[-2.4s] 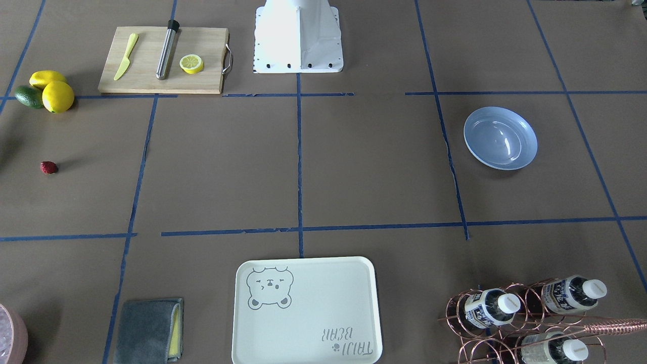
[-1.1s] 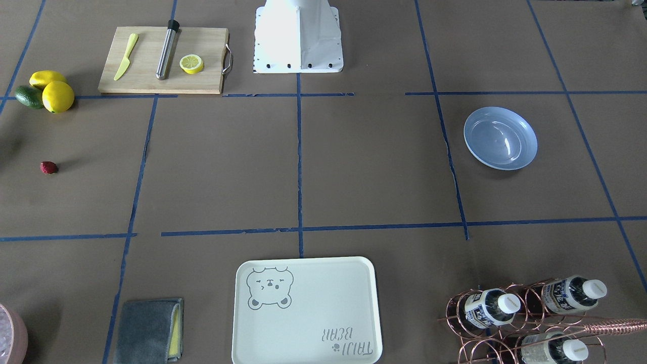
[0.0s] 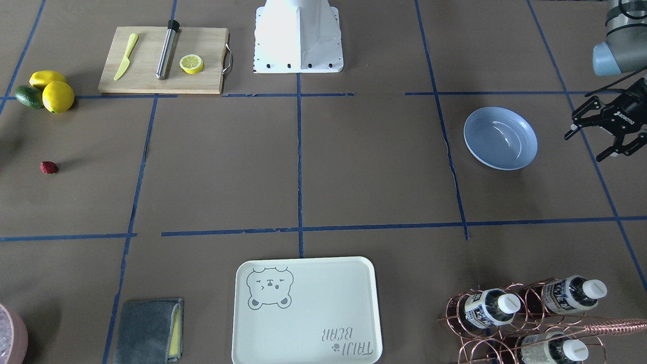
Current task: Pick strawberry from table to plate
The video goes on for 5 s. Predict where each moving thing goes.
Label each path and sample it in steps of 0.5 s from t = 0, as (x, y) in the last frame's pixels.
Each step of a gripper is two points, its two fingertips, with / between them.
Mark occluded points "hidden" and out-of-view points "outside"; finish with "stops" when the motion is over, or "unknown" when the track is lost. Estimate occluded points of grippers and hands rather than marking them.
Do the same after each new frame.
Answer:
blue plate: (500, 139) (500, 139) (497, 138) (491, 138) (435, 146) (380, 153) (343, 156) (319, 156) (298, 157) stops
robot's left gripper: (595, 159)/(565, 139) (557, 155)/(540, 148) (537, 151)/(522, 145) (523, 147)/(522, 147) (481, 149)/(480, 149) (396, 166)/(394, 165) (335, 164)/(334, 164) (341, 166)/(331, 162) (441, 178)/(406, 163) (609, 180)/(567, 168) outside/(635, 136)
robot's right gripper: outside outside outside outside outside outside outside outside outside (12, 144)/outside (42, 144)/outside

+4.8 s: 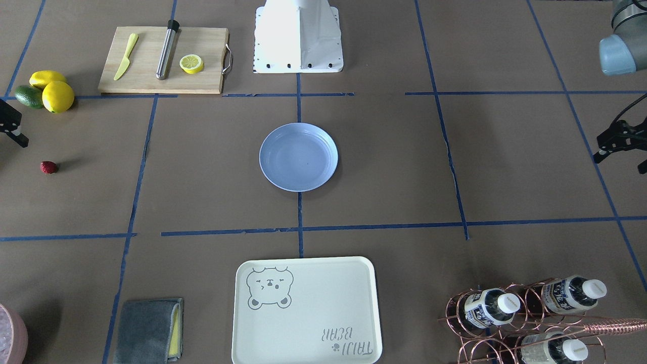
red strawberry: (49, 168) (49, 168) (49, 168) (49, 168) (49, 168) (108, 169) (185, 170) (261, 171) (290, 164) (300, 158) (299, 157)
robot's left gripper: outside/(619, 147) outside outside stops
robot's right gripper: (37, 145)/outside (47, 146)/(2, 161) (52, 156)/(9, 167) (59, 168)/(23, 178) (58, 169)/(37, 175) (63, 169)/(51, 173) (153, 180)/(141, 184) (270, 174)/(259, 176) (307, 167)/(296, 168) (305, 162)/(294, 164) (296, 175)/(262, 180)

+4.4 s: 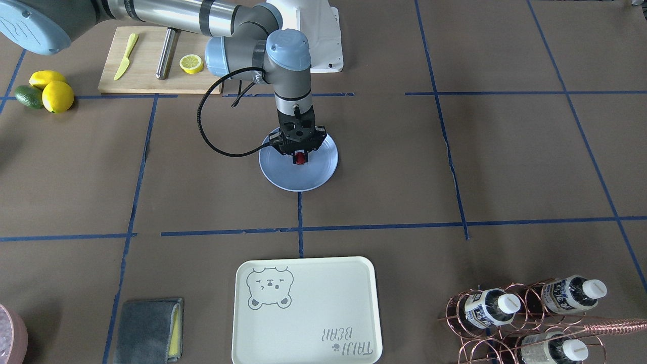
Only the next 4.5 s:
robot's right gripper: (306, 162)/(296, 164) (304, 170)/(277, 174) (207, 199)/(164, 210) (12, 200)/outside outside outside outside stops

